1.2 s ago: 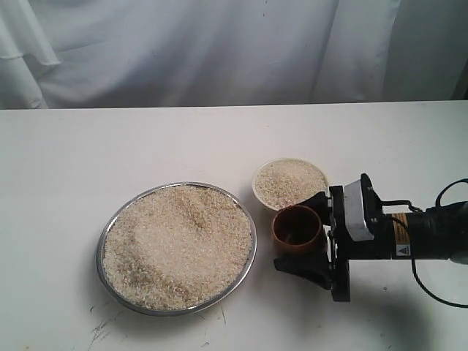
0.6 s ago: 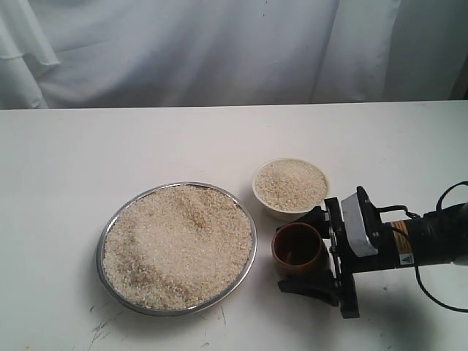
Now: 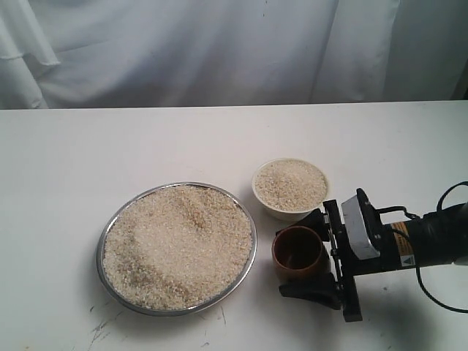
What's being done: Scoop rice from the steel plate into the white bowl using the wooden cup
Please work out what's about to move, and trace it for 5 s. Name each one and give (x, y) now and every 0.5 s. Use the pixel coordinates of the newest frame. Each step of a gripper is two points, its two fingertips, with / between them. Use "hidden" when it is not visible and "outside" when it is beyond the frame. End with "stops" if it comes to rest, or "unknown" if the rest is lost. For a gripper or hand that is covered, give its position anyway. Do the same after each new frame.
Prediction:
robot's right gripper: (281, 288)/(279, 239) (281, 288)/(279, 239) (283, 287)/(282, 238) (286, 277)/(283, 224) (287, 236)/(287, 178) (303, 42)/(310, 31) (332, 33)/(339, 33) (438, 6)/(439, 6) outside outside outside

